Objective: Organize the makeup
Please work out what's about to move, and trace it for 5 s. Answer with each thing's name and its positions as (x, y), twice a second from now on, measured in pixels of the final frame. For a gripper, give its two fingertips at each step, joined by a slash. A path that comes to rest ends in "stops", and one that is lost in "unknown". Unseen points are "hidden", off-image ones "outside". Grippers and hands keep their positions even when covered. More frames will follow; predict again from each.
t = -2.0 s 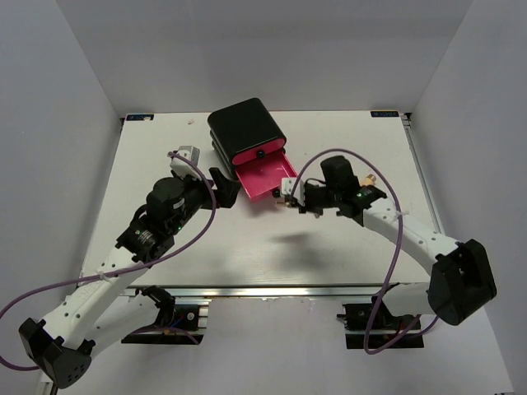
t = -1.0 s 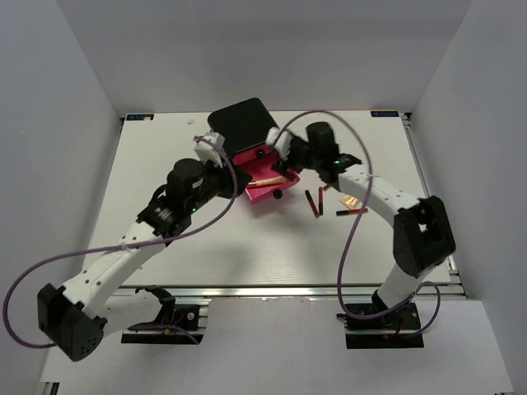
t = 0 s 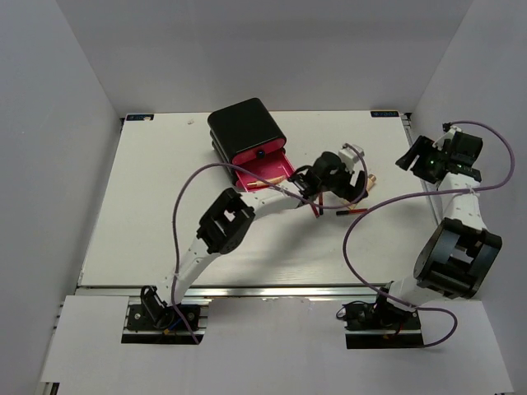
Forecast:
wide gold tube: (358, 192) (363, 193) (363, 193) hidden (327, 126) hidden hidden (266, 179) (266, 179) (265, 179) hidden
pink drawer with black knob: (267, 177) (267, 177) (267, 177) (267, 177) (267, 177) (267, 177) (267, 178) (267, 178) (268, 179) (266, 176) (258, 164)
orange-red lip gloss with black cap: (352, 212) (355, 219) (358, 227) (360, 232) (359, 233) (358, 231) (356, 226) (354, 220) (352, 213) (344, 205) hidden
robot's left gripper: (349, 182)/(367, 193) (349, 179)/(368, 194) (349, 187)/(364, 200) (352, 188)/(352, 188) (333, 135)/(335, 136) (267, 150)/(269, 152) (263, 167)/(264, 168) (253, 161)/(267, 176) (251, 131)/(254, 132) (202, 98)/(224, 96) (217, 106)/(237, 105)
robot's right gripper: (397, 162)/(413, 170) (392, 159)/(407, 167) (390, 158)/(403, 166) (382, 182)/(387, 178) (378, 226)/(378, 223) (359, 232)/(359, 231) (359, 226)/(359, 224) (359, 225)/(359, 223) (335, 225)/(335, 225) (285, 200)/(285, 200) (274, 172)/(274, 172)

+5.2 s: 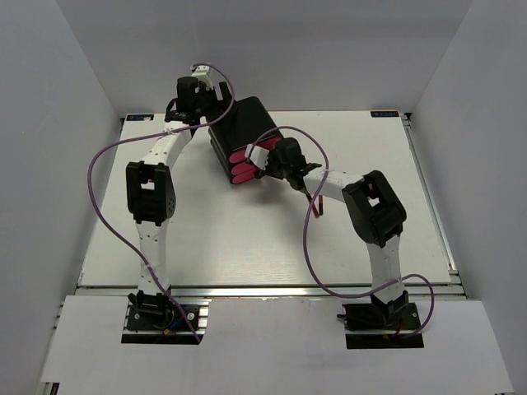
pink drawer with black knob: (255, 170) (255, 170) (255, 170) (255, 170) (255, 170) (255, 170) (257, 174) (261, 182) stops
robot's left gripper: (217, 107)/(237, 106) (213, 107)/(233, 104) (191, 102)/(213, 95) (175, 122)/(197, 113) (167, 139)/(190, 128) (168, 142)/(190, 131) (168, 143)/(191, 131) (174, 140)/(195, 130) (202, 115)/(217, 112) (295, 155)/(314, 151) (307, 187)/(318, 183)
robot's right gripper: (269, 164)/(269, 164) (290, 165)/(295, 158) (285, 182)/(298, 176) (260, 177)/(273, 179) (257, 177)/(264, 180) (254, 172)/(261, 178) (253, 173)/(257, 177) (259, 192)/(269, 200) (269, 200)/(281, 197) (373, 127)/(377, 125) (364, 161)/(373, 160)

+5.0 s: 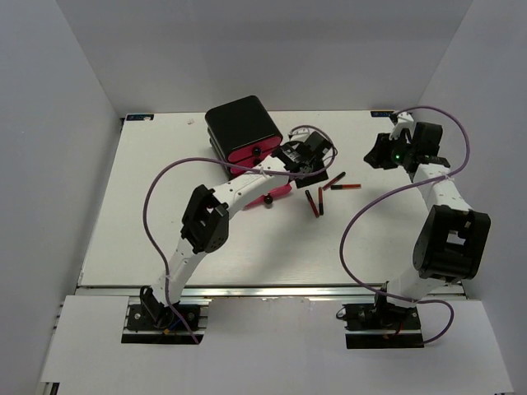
red lip gloss with black cap: (312, 203) (312, 203) (312, 203) (309, 205) (299, 209) (298, 212) (285, 203) (259, 181) (262, 183) stops
robot's left gripper: (309, 182)/(322, 178) (304, 197)/(312, 195) (305, 199)/(314, 197) (301, 202)/(308, 201) (295, 205)/(300, 205) (297, 210)/(298, 210) (300, 200)/(301, 201) (261, 172)/(262, 173) (256, 168)/(266, 178) (247, 146)/(271, 155) (226, 155)/(253, 155)
robot's right gripper: (365, 158)/(373, 157) (363, 167)/(371, 166) (361, 174)/(369, 173) (360, 175)/(368, 175) (359, 176)/(367, 176) (358, 176)/(366, 176) (356, 177)/(363, 176) (343, 189)/(353, 180) (351, 190)/(356, 175) (352, 188)/(351, 176) (348, 196)/(347, 185)

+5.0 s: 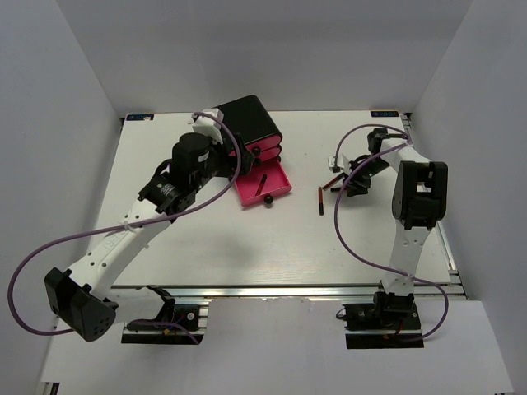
orange-red lip gloss with black cap: (346, 188) (338, 188) (297, 180) (268, 179) (272, 188) stops
dark red lip gloss with black cap: (334, 181) (334, 181) (334, 181) (334, 181) (334, 181) (334, 181) (333, 181) (332, 179) (324, 175) (268, 177) (254, 182)
robot's left gripper: (225, 154)/(252, 155) (223, 161)/(249, 159) (217, 170)/(242, 167) (207, 177)/(231, 172) (210, 177)/(234, 172) (217, 178)/(240, 173) (223, 186)/(245, 181) (226, 186)/(248, 181) (229, 186)/(250, 181) (218, 178)/(240, 174) (215, 179)/(238, 175)
robot's right gripper: (348, 196)/(347, 185) (349, 194)/(349, 194) (290, 182)/(289, 180) (270, 182)/(270, 179) (283, 175)/(283, 169) (336, 183)/(332, 172) (334, 178)/(330, 168) (335, 182)/(333, 178) (331, 177)/(331, 175) (271, 180)/(271, 178) (263, 186)/(262, 177)

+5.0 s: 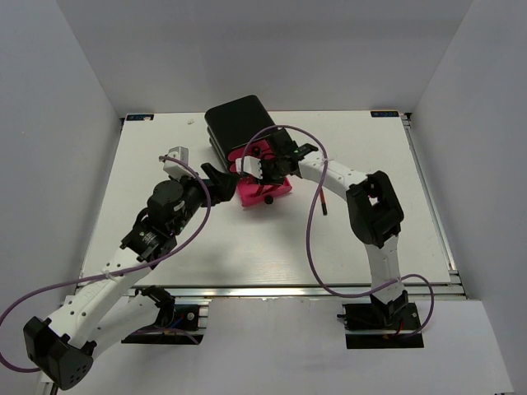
coral lip gloss with black cap: (323, 201) (323, 201) (322, 201) (323, 200) (324, 198) (276, 175) (257, 181) (257, 185) stops
robot's left gripper: (215, 179)/(238, 175) (217, 179)/(237, 175) (225, 181)/(230, 180) (223, 181)/(228, 180) (221, 181)/(226, 179) (221, 181)/(226, 180) (220, 182)/(225, 180) (221, 183)/(228, 181) (207, 147)/(218, 140) (209, 107)/(223, 99) (207, 108)/(221, 103)
robot's right gripper: (264, 185)/(263, 179) (275, 178)/(275, 177) (317, 193)/(334, 188) (320, 202)/(333, 201) (324, 197)/(324, 197) (275, 176)/(276, 175) (256, 182)/(256, 180) (258, 185)/(259, 177) (273, 182)/(273, 182) (282, 216)/(282, 216) (274, 203)/(274, 203)

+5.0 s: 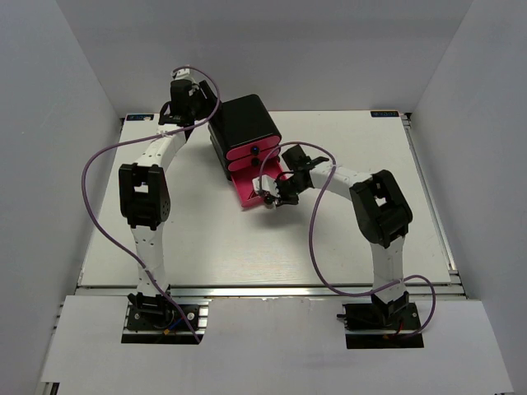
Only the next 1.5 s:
pink drawer with black knob: (260, 184) (255, 171) stops
robot's left gripper: (207, 108)/(221, 103) (208, 109)/(222, 105) (207, 109)/(222, 104) (180, 97)/(201, 85)
robot's right gripper: (276, 205)/(276, 205) (263, 175)/(263, 174) (263, 181)/(265, 173) (292, 182)/(304, 162)

